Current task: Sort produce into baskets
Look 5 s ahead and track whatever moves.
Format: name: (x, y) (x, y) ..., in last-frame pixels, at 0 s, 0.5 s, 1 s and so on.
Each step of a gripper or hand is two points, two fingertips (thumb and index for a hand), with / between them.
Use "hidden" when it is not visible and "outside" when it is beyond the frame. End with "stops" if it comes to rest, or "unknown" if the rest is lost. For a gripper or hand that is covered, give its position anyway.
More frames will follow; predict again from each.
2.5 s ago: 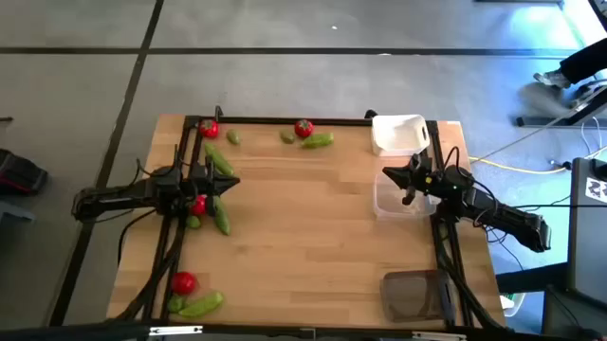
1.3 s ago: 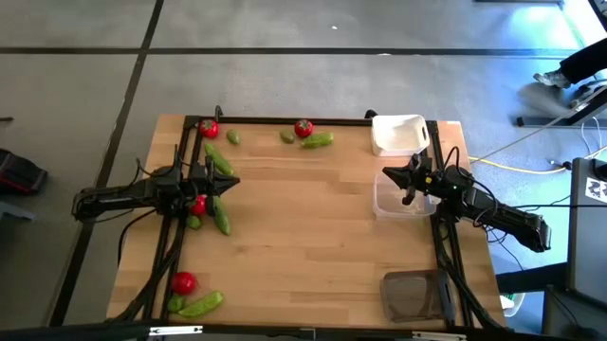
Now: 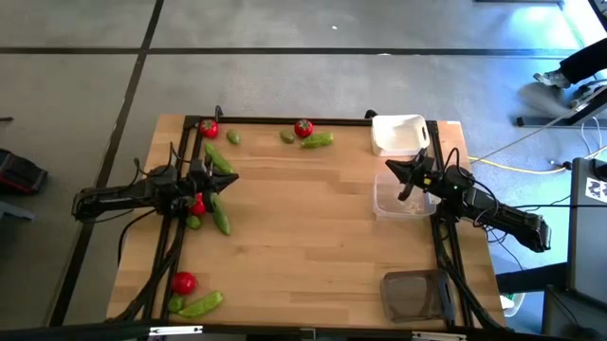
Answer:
robot's left gripper: (239, 176)/(239, 176) (230, 155)/(230, 155) (246, 146)/(246, 146) (265, 126)/(265, 126) (271, 111)/(277, 117) (282, 112)/(293, 125) (280, 120)/(289, 134) (283, 121)/(289, 135) (289, 125)/(292, 139) (288, 128)/(290, 141) (287, 133)/(289, 144)
robot's right gripper: (386, 162)/(386, 162) (386, 162)/(386, 162) (388, 160)/(388, 159) (389, 157)/(389, 157) (396, 149)/(396, 149) (395, 150)/(395, 149) (389, 158)/(394, 150) stops

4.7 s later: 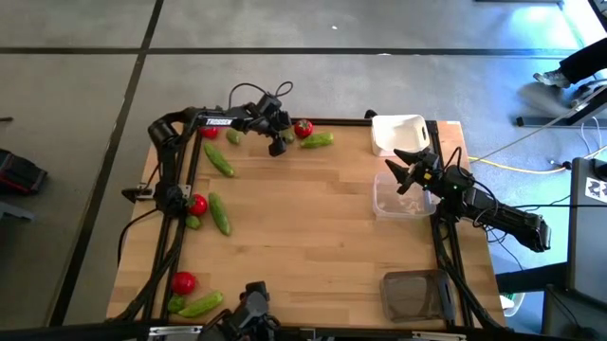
small green cucumber: (287, 136) (288, 136) (292, 135) (304, 138) (322, 156) (331, 160) (331, 159) (331, 160) (332, 161) (340, 156) (352, 147)
robot's left gripper: (287, 130)/(290, 143) (287, 135)/(288, 143) (291, 135)/(293, 143) (304, 136)/(305, 146) (326, 154)/(326, 165) (332, 155)/(333, 166) (331, 153)/(332, 165) (329, 152)/(331, 163) (331, 156)/(333, 168) (331, 157)/(332, 169) (325, 156)/(327, 173)
robot's right gripper: (387, 160)/(394, 151) (387, 160)/(393, 151) (386, 163)/(391, 153) (386, 165)/(389, 156) (384, 167)/(384, 161) (374, 167)/(374, 161) (351, 168)/(351, 161) (332, 167)/(334, 159) (332, 164)/(335, 156) (332, 163)/(333, 159) (336, 158)/(337, 154)

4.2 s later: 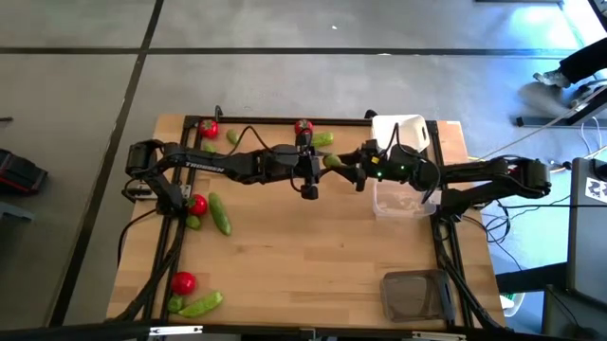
small green cucumber: (332, 161) (345, 152) (357, 144) (379, 133) (389, 123) (391, 117) hidden hidden hidden hidden (384, 134)
robot's left gripper: (332, 158)/(333, 169) (331, 155)/(333, 170) (322, 159)/(325, 176) stops
robot's right gripper: (331, 164)/(333, 157) (332, 162)/(333, 159) (346, 149)/(348, 146) (379, 133)/(384, 131) (386, 124)/(392, 122) (386, 121)/(391, 119) (383, 129)/(388, 127) (382, 132)/(387, 130) (380, 133)/(389, 129) (384, 124)/(394, 119) (371, 122)/(379, 116)

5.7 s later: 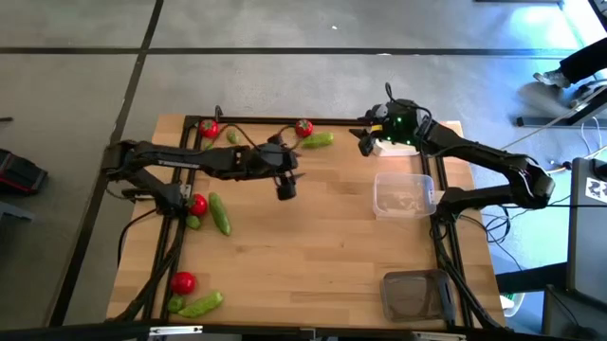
large green cucumber: (318, 140) (318, 140) (318, 140) (318, 140) (317, 140) (317, 140) (314, 143) (311, 145) (307, 145) stops
hand on the right: outside outside outside (358, 332)/(358, 313) (358, 327)/(356, 308) (357, 322)/(355, 303) (353, 328)/(350, 308) (349, 333)/(345, 313) (340, 328)/(334, 309) (339, 328)/(335, 312) (343, 333)/(338, 317)
robot's left gripper: (300, 157)/(304, 173) (277, 154)/(282, 170) stops
robot's right gripper: (351, 129)/(358, 120) (337, 136)/(343, 126) (322, 138)/(331, 121) (320, 144)/(326, 126) (322, 142)/(328, 125) (322, 143)/(327, 127) (322, 153)/(325, 140) (319, 151)/(320, 138) (314, 149)/(313, 136) (315, 153)/(315, 141) (316, 150)/(317, 141)

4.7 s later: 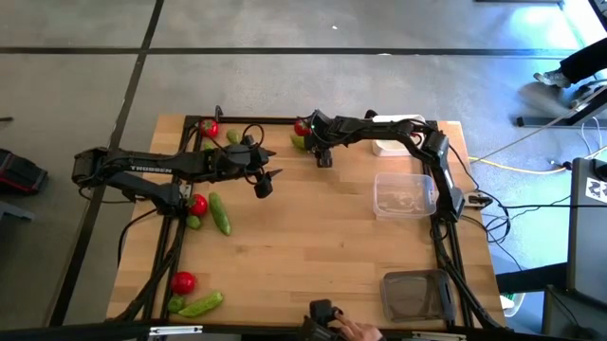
large green cucumber: (305, 145) (306, 138) (317, 144) (337, 146) (359, 153) (378, 166) (393, 179) (395, 186) (395, 189) (395, 187) hidden
red tomato: (303, 128) (310, 126) (316, 134) (303, 138) stops
robot's right gripper: (315, 152)/(315, 142) (316, 147)/(316, 138) (327, 153)/(328, 143) (348, 155)/(349, 145) (369, 166)/(371, 155) (389, 175)/(393, 164) (402, 198)/(407, 188) (402, 206)/(406, 196) (401, 204)/(405, 195) (396, 201)/(404, 190) (393, 202)/(401, 189)

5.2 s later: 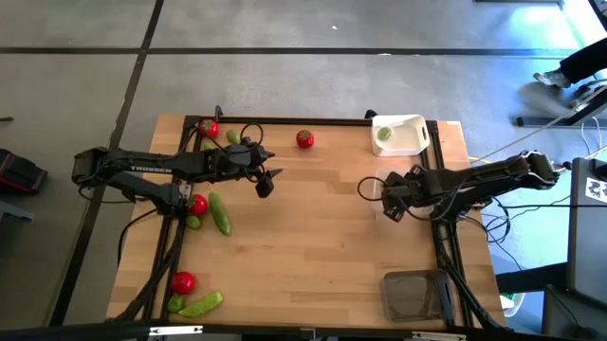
red tomato: (304, 139) (304, 139) (304, 139) (303, 139) (303, 139) (304, 139) (304, 139) (305, 140) (306, 141) (311, 151) (329, 175)
hand on the right: outside outside outside outside (345, 338)/(348, 328) (343, 337)/(345, 325) (340, 335)/(340, 320) (339, 333)/(337, 317) outside outside outside
robot's right gripper: (391, 199)/(400, 186) (372, 187)/(381, 173) (340, 181)/(347, 166) (318, 166)/(327, 150) (309, 144)/(322, 128) (300, 137)/(313, 123) (298, 145)/(310, 132) (301, 146)/(312, 133) (303, 144)/(309, 135) (309, 157)/(314, 145) (329, 180)/(333, 166)

